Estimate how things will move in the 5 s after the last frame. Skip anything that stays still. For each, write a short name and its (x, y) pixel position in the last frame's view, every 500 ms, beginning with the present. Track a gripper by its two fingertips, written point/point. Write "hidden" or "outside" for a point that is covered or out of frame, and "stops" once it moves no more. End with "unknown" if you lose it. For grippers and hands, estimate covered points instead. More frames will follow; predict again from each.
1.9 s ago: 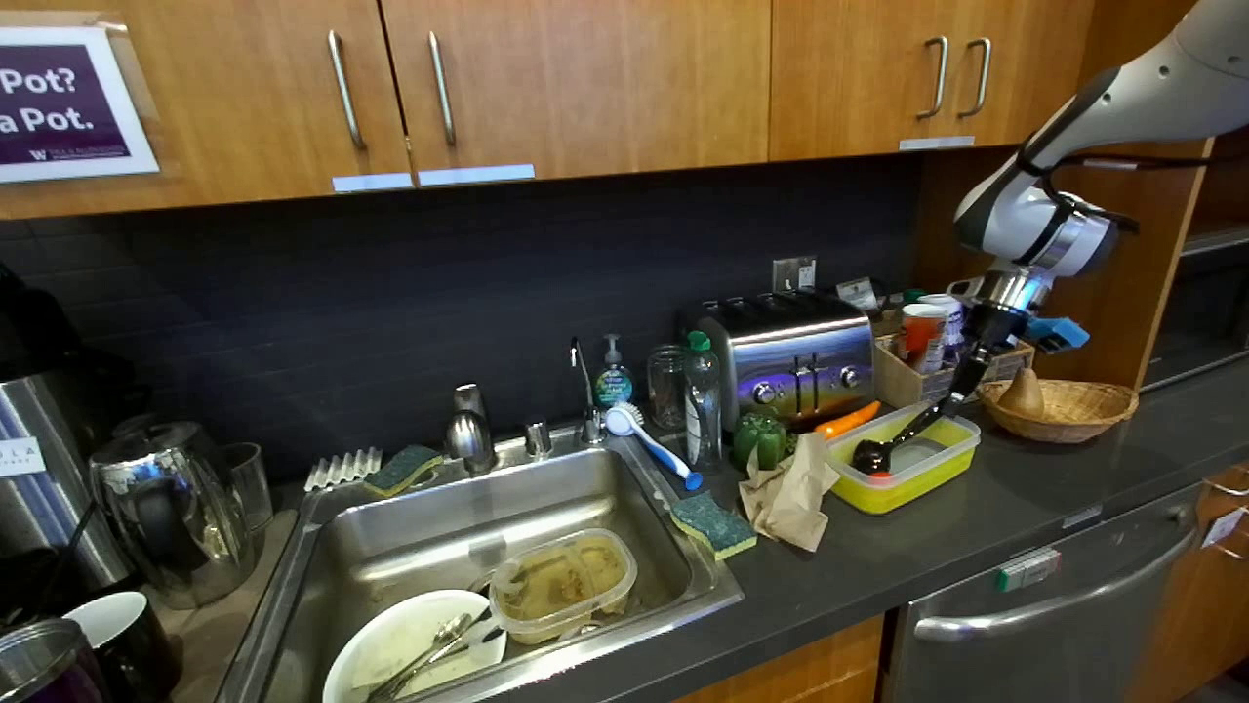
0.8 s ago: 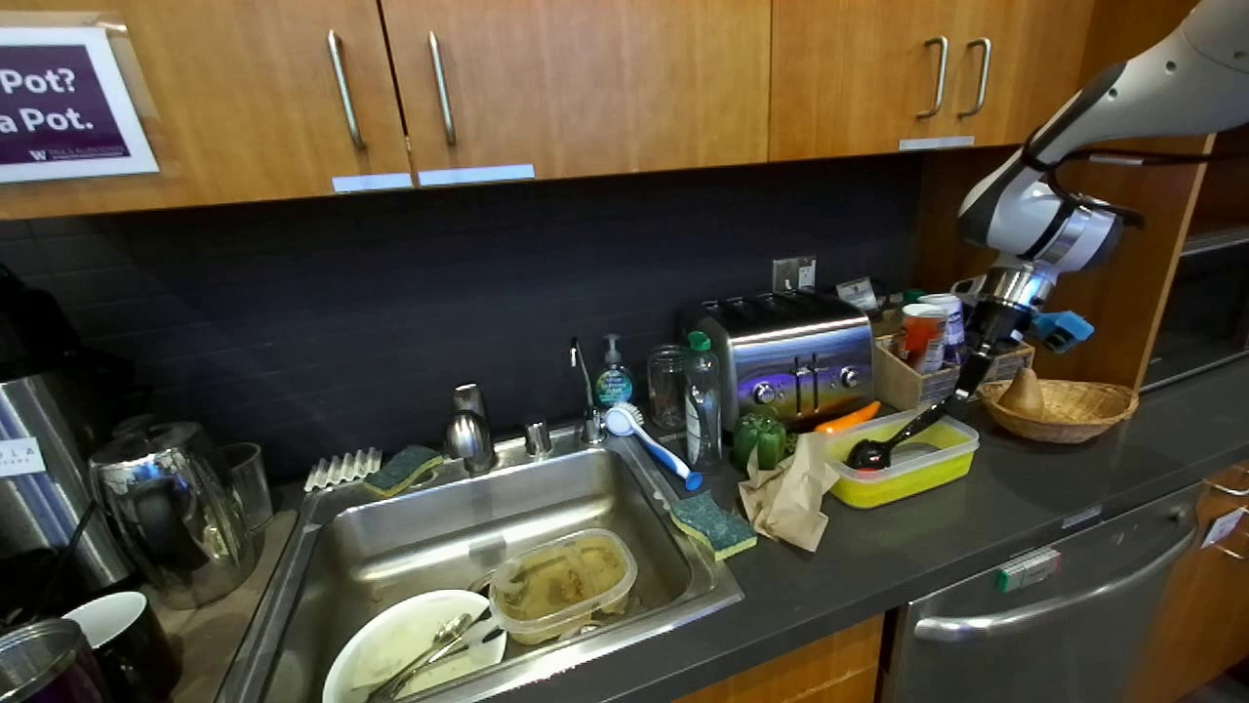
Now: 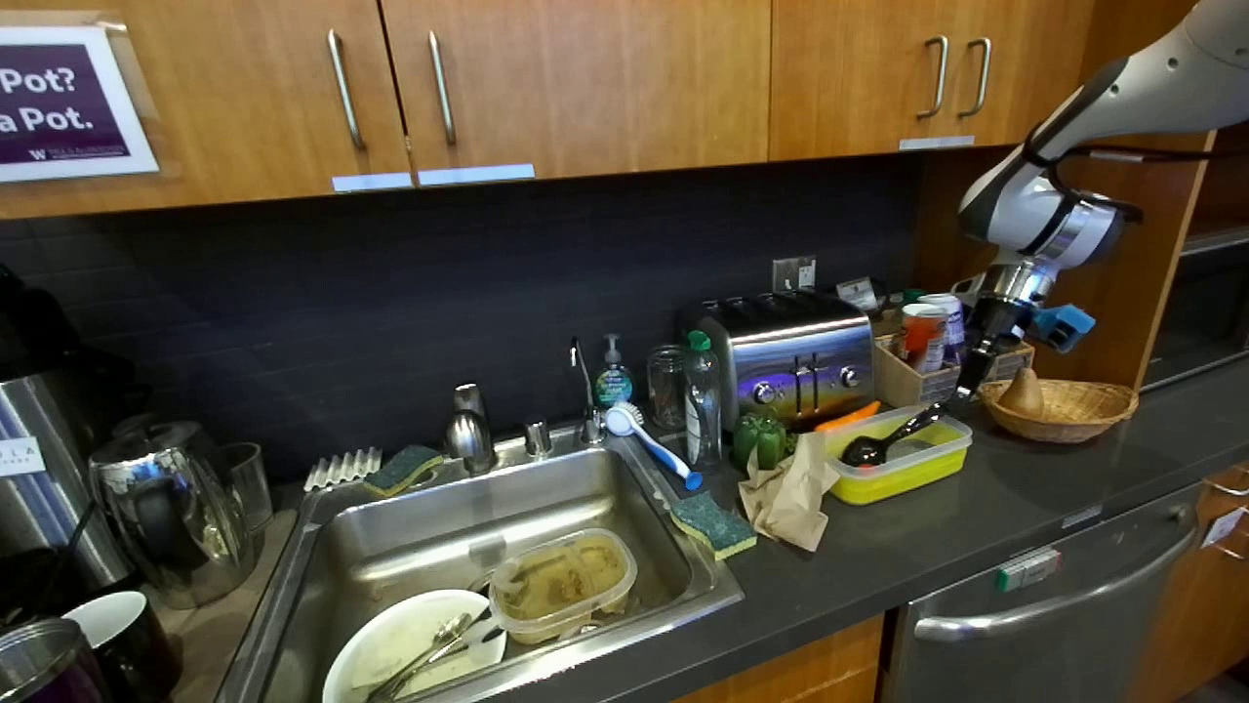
black serving spoon: (896, 434) (907, 440) (915, 446) (915, 448) (915, 451) (915, 453) (919, 451) (924, 448) (927, 443) (930, 435) (931, 430)
red toy strawberry: (865, 478) (863, 478) (861, 478) (859, 480) (861, 483) (864, 484) (877, 478) (888, 472) (894, 466) (903, 452) (907, 444)
gripper: (955, 415)/(955, 415) (975, 427)/(975, 426) (981, 433)/(981, 431) (981, 431)/(980, 429) (978, 433)/(977, 431) (978, 433)/(977, 431) (982, 427)/(982, 425) (991, 422)/(991, 420) (995, 418)/(995, 416) (1000, 409)/(1001, 406) (1002, 403)/(1002, 400)

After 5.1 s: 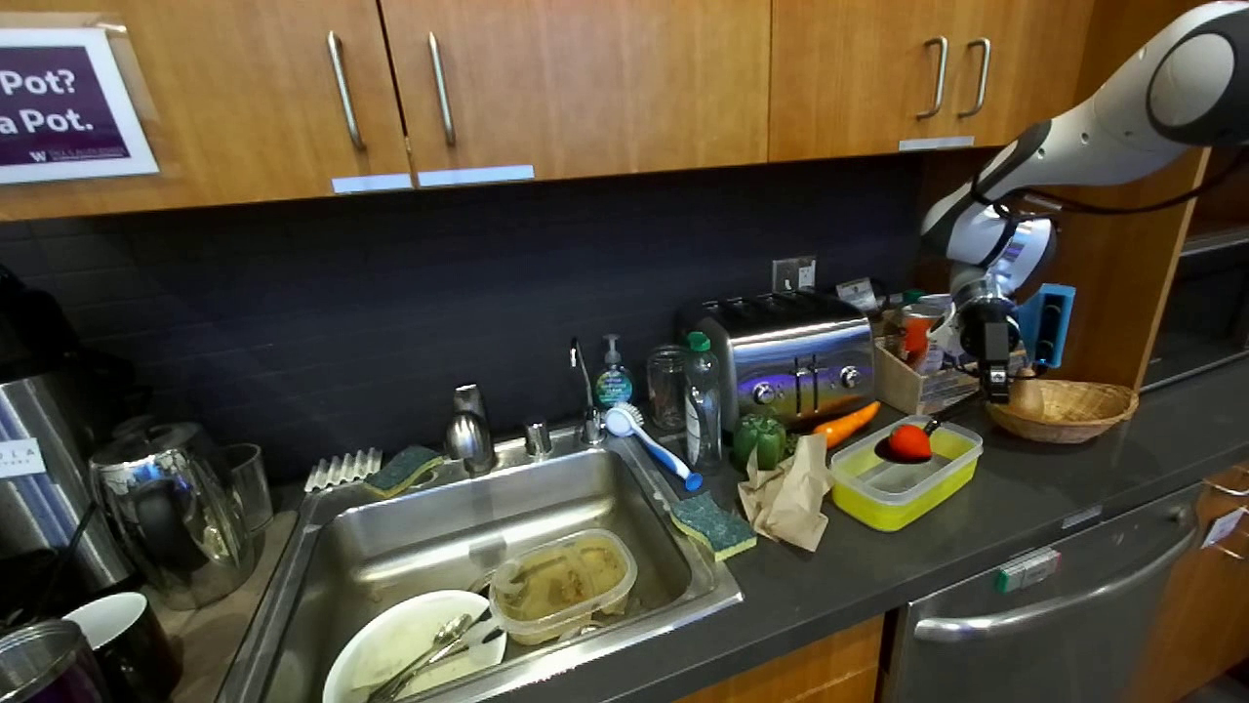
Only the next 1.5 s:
red toy strawberry: (908, 443) (904, 435) (897, 427) (892, 420)

